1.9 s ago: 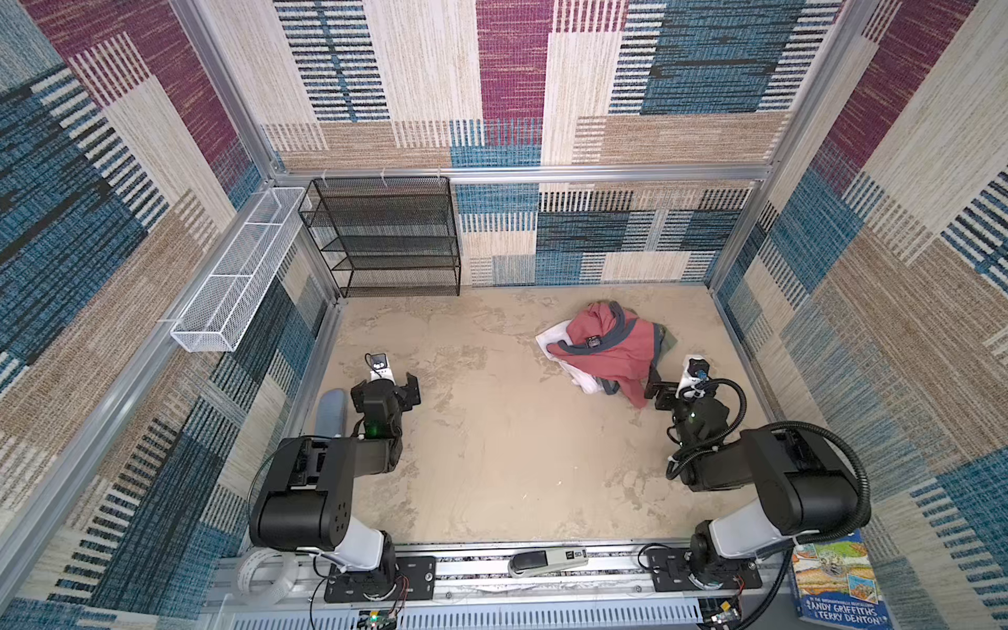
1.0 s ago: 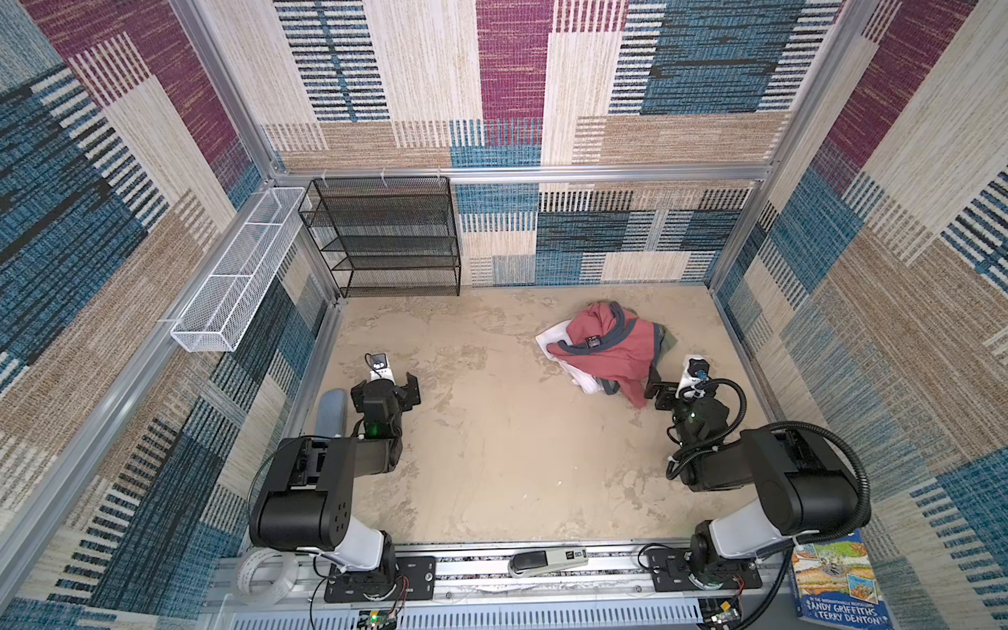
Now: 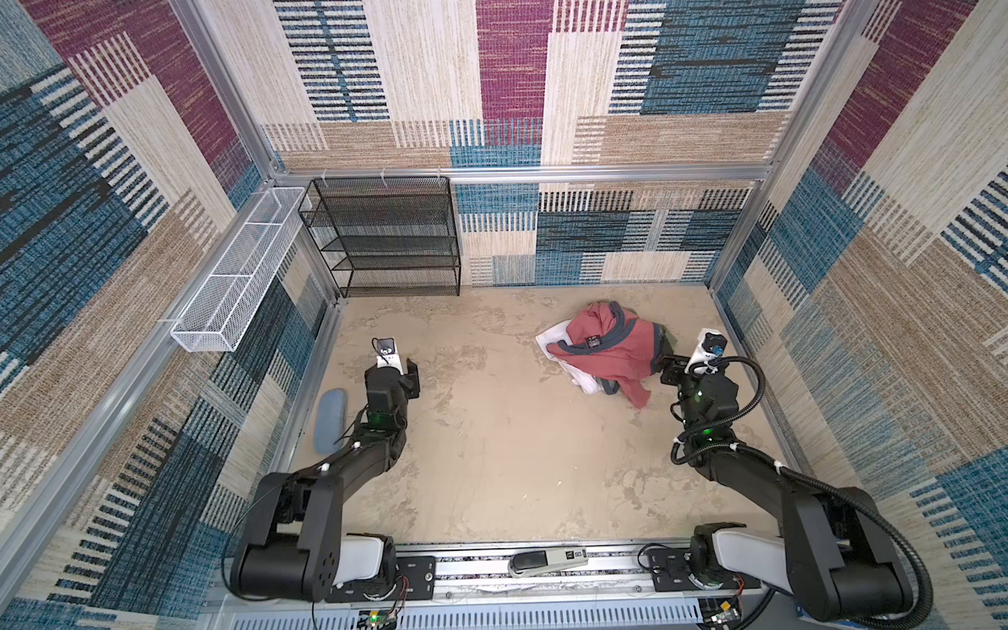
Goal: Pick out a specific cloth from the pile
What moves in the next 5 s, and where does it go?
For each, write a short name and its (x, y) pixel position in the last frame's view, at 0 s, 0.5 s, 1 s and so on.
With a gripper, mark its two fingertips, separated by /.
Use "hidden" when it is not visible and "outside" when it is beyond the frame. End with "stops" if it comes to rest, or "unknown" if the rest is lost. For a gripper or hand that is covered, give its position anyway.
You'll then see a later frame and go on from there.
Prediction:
white cloth: (580, 356) (580, 356) (580, 356) (580, 356) (580, 356) (580, 356) (582, 355) (602, 358) (609, 352) (612, 341) (599, 328)
red cloth with grey trim: (610, 350) (610, 350) (610, 350) (610, 350) (610, 350) (610, 350) (612, 339) (623, 338) (637, 346) (639, 354) (636, 357)
robot's left gripper: (380, 364)/(406, 361) (414, 364)/(435, 362) (424, 378)/(445, 374) (422, 384)/(443, 380) (423, 385)/(444, 381) (422, 383)/(443, 379) (417, 381)/(438, 377) (416, 380)/(437, 376) (414, 380)/(436, 376) (413, 377)/(435, 374) (407, 373)/(429, 369)
robot's right gripper: (664, 337)/(703, 344) (599, 349)/(624, 346) (577, 382)/(594, 378) (575, 384)/(593, 382) (580, 385)/(595, 383) (590, 380)/(591, 379) (601, 352)/(602, 352) (632, 324)/(633, 324) (642, 293)/(643, 293) (651, 259)/(653, 259) (635, 227)/(636, 227)

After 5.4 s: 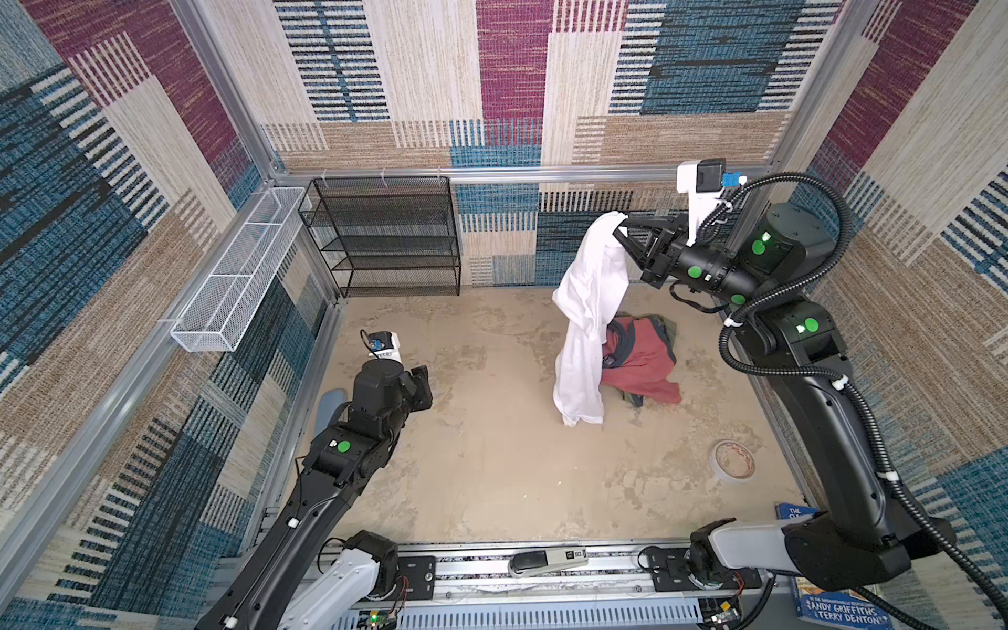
white cloth: (586, 318) (534, 327) (487, 358) (466, 395) (468, 407) stops
robot's left gripper: (404, 373)/(426, 369) (392, 369)/(415, 364) (375, 377)/(400, 371) (371, 377)/(396, 372) (388, 383)/(411, 379) (430, 398)/(449, 395) (481, 410)/(501, 413) (513, 417)/(532, 422) (516, 422)/(533, 427) (523, 427)/(528, 429) (521, 405)/(521, 406)
robot's right gripper: (610, 222)/(611, 222) (551, 224)/(551, 223) (480, 268)/(481, 267) (437, 325)/(438, 324) (451, 362)/(463, 354) (502, 368)/(516, 361) (557, 353)/(573, 350) (585, 356)/(602, 355) (588, 356)/(605, 355) stops

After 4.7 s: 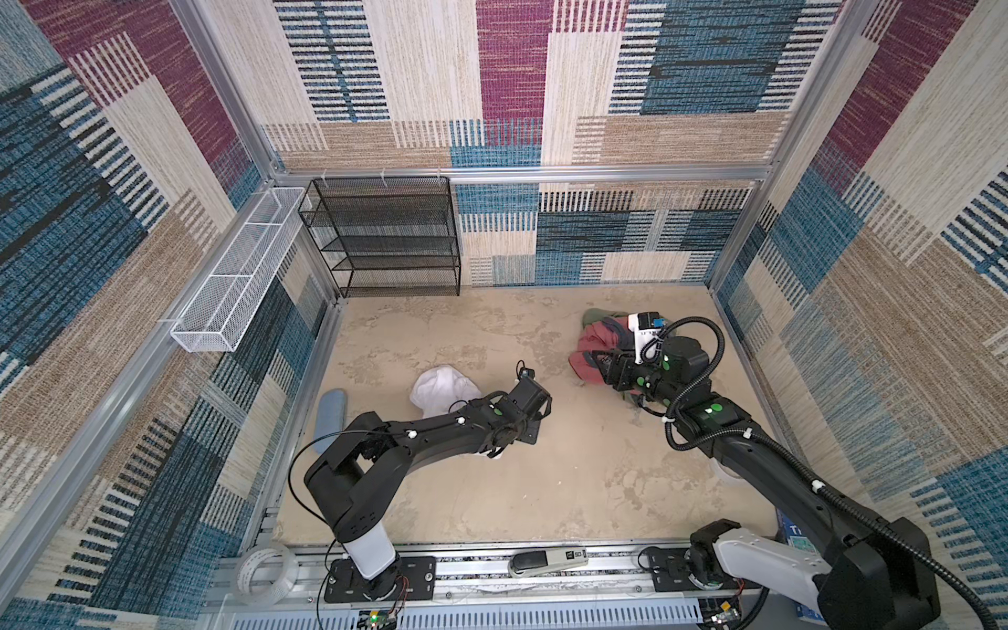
white cloth: (469, 414) (466, 405) (458, 397) (458, 393) (458, 396) stops
robot's left gripper: (524, 420)/(525, 421) (512, 389)/(513, 389) (475, 362)/(476, 362) (443, 343)/(444, 343) (427, 346)/(428, 346) (424, 368)/(424, 368) (413, 392)/(414, 392) (405, 403)/(415, 400) (409, 425)/(416, 422) (411, 419)/(419, 415) (414, 417)/(424, 411)
robot's right gripper: (593, 353)/(610, 352) (593, 348)/(610, 347) (590, 342)/(607, 341) (589, 340)/(605, 338) (584, 344)/(600, 342) stops

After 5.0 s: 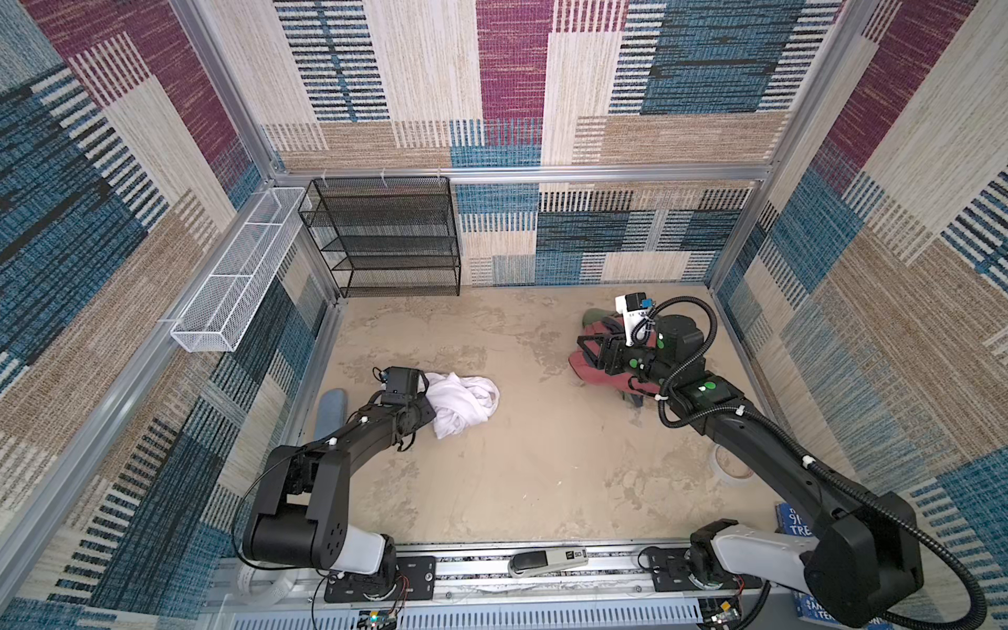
white cloth: (457, 403) (457, 403) (452, 406) (446, 411) (449, 412) (468, 410) (477, 413) (470, 414) (450, 408) stops
robot's left gripper: (414, 417)/(424, 410) (420, 411)/(420, 411) (411, 409)/(412, 408) (397, 400)/(397, 400) (426, 383)/(427, 383) (469, 379)/(470, 379) (484, 403)/(484, 402) (479, 415)/(480, 415) (458, 400)/(459, 400) (446, 381)/(460, 377) (394, 379)/(426, 370)
robot's right gripper: (579, 339)/(594, 337) (579, 339)/(594, 337) (580, 339)/(595, 337) (580, 339)/(595, 337) (581, 341)/(596, 339) (581, 344)/(596, 342) (582, 346)/(597, 344) (583, 346)/(598, 344) (586, 346)/(602, 344) (589, 346)/(607, 344) (622, 338)/(661, 339)

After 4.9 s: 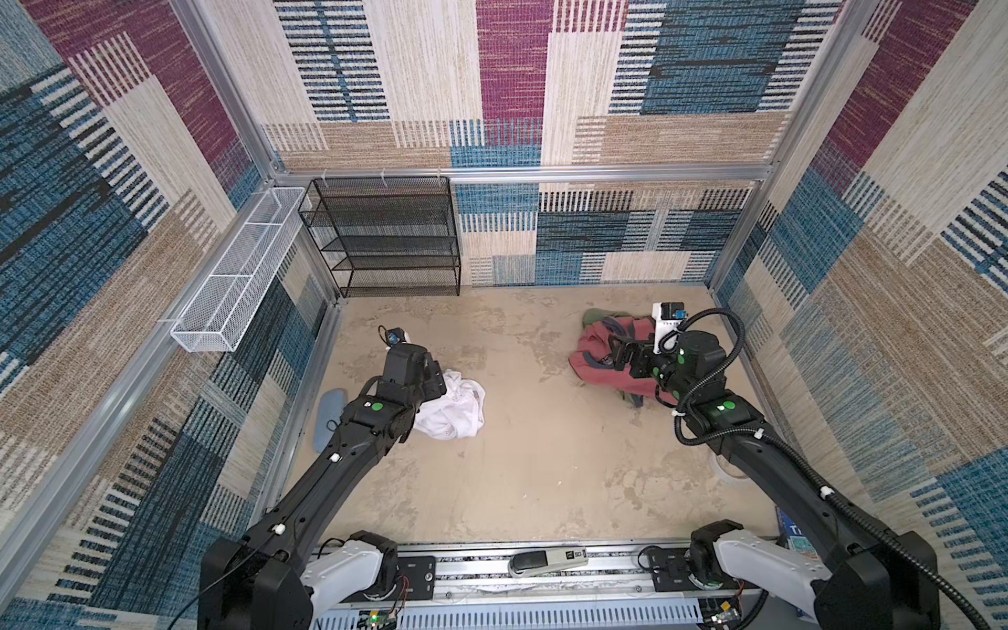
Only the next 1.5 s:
robot's left gripper: (405, 378)/(436, 369) (367, 388)/(399, 379) (368, 386)/(398, 381) (379, 381)/(408, 378)
robot's right gripper: (611, 337)/(649, 336) (651, 364)/(693, 369) stops

